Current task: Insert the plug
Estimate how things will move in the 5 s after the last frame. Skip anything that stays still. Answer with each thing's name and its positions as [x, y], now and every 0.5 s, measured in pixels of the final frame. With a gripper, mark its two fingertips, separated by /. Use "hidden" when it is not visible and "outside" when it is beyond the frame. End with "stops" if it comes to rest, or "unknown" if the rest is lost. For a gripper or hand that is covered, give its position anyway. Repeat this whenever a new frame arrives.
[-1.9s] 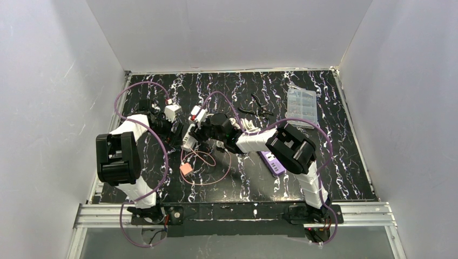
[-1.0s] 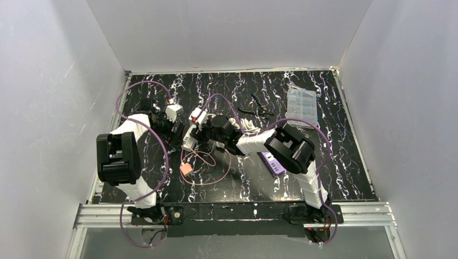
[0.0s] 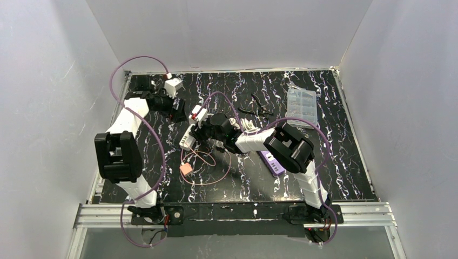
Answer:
left gripper: [178, 122]/[185, 111] [184, 128]/[192, 116] [185, 128]/[193, 117] [185, 128]/[193, 116] [185, 128]/[193, 116] [187, 129]/[194, 116] [185, 127]/[192, 114] [184, 127]/[191, 114] [175, 127]/[182, 113] stops
right gripper: [195, 138]/[190, 131] [195, 138]/[191, 131] [195, 138]/[191, 131] [195, 138]/[191, 131] [196, 145]/[189, 136] [205, 146]/[198, 135] [207, 134]/[199, 125] [202, 136]/[195, 127] [198, 132]/[192, 124] stops

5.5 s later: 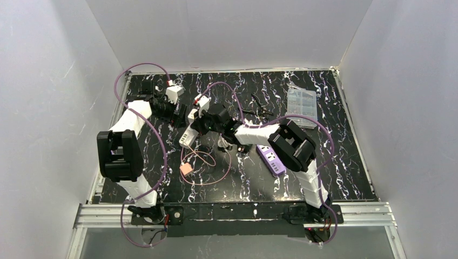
purple power strip: [270, 158] [270, 158] [270, 158] [269, 158] [266, 158] [264, 160] stops
dark green cube adapter: [245, 142] [245, 142] [245, 142] [245, 142] [245, 142] [244, 142] [243, 141] [243, 141] [243, 141] [243, 136] [243, 132]
left gripper: [180, 127]/[185, 113] [172, 122]/[178, 107] [164, 117]/[170, 100] [165, 119]/[171, 103] [166, 122]/[172, 105] [165, 123]/[172, 106] [165, 124]/[171, 107] [165, 126]/[172, 109] [165, 127]/[172, 110] [166, 127]/[173, 110] [173, 129]/[181, 117]
right gripper: [198, 132]/[192, 125] [222, 135]/[218, 121] [246, 138]/[243, 118] [256, 145]/[251, 135] [266, 153]/[257, 150] [259, 150]/[253, 141] [251, 146]/[249, 128] [242, 145]/[237, 128] [241, 148]/[234, 131] [239, 142]/[234, 126] [240, 140]/[241, 124]

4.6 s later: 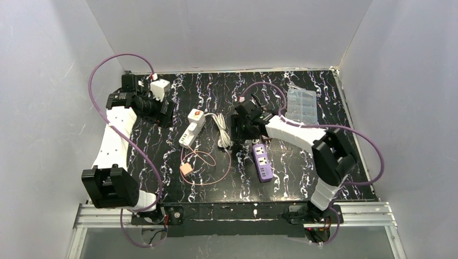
dark green cube adapter: [243, 134] [243, 131] [242, 128] [233, 128] [229, 125] [225, 125] [218, 141] [213, 143] [210, 144] [210, 143] [218, 136]
left gripper: [166, 127]/[173, 110] [175, 130]/[183, 118] [187, 132]/[196, 125] [219, 129]/[223, 122] [222, 132]/[225, 120] [223, 133]/[226, 122] [215, 151]/[222, 136] [210, 154]/[218, 138] [209, 155]/[216, 139] [208, 155]/[215, 139] [201, 154]/[213, 148]
right gripper: [238, 140]/[234, 125] [240, 140]/[242, 124] [240, 140]/[247, 123] [231, 141]/[238, 124] [223, 137]/[232, 122] [221, 137]/[230, 120] [229, 141]/[235, 117] [223, 149]/[224, 127] [216, 150]/[218, 132] [212, 152]/[215, 136] [220, 146]/[222, 130]

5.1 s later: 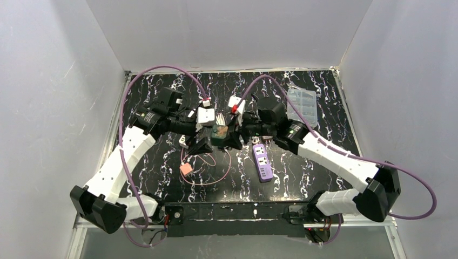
purple power strip: [262, 162] [262, 162] [257, 163] [243, 163] [225, 159] stops
dark green cube adapter: [220, 135] [250, 125] hidden hidden hidden [235, 139] [229, 142] [225, 146] [224, 149] stops
thin pink cable: [205, 166] [205, 166] [205, 166] [201, 165] [191, 163] stops
left gripper: [200, 154]/[213, 150] [199, 154]/[212, 148] [200, 153]/[214, 146] [196, 159]/[212, 151] [189, 172]/[206, 163] [189, 170]/[205, 157] [190, 167]/[205, 153] [191, 165]/[205, 151] stops
right gripper: [221, 145]/[223, 129] [260, 140]/[258, 123] [271, 162]/[265, 145] [257, 172]/[251, 156] [241, 157]/[237, 140] [235, 150]/[235, 135] [230, 150]/[233, 137] [226, 154]/[230, 142] [225, 157]/[229, 144] stops

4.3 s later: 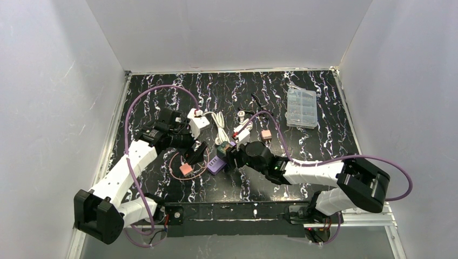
left gripper: [192, 164]/[206, 149] [192, 164]/[206, 149] [191, 163]/[206, 148] [192, 162]/[206, 147] [197, 154]/[210, 141] [203, 152]/[216, 139] [210, 154]/[223, 142] [209, 156]/[223, 143] [204, 156]/[220, 143] [193, 142]/[206, 128] [187, 144]/[200, 129]

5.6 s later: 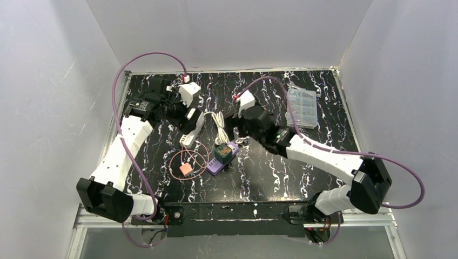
small pink plug: hidden [266, 136] [266, 136] [264, 137] [266, 137] [266, 138] [260, 124] [241, 87] [228, 89] [215, 92] [205, 95]
left gripper: [187, 134]/[200, 117] [188, 133]/[200, 117] [203, 138]/[216, 121] [206, 139]/[219, 122] [202, 136]/[216, 118] [201, 135]/[214, 117] [197, 136]/[211, 120] [195, 135]/[208, 124] [196, 129]/[207, 117] [198, 123]/[206, 110] [200, 120]/[206, 107]
right gripper: [230, 139]/[226, 122] [268, 135]/[258, 132] [271, 136]/[260, 135] [270, 137]/[259, 136] [271, 138]/[261, 138] [271, 138]/[261, 138] [263, 126]/[257, 124] [239, 92]/[246, 85] [224, 95]/[232, 88] [209, 98]/[219, 91] [198, 99]/[209, 94]

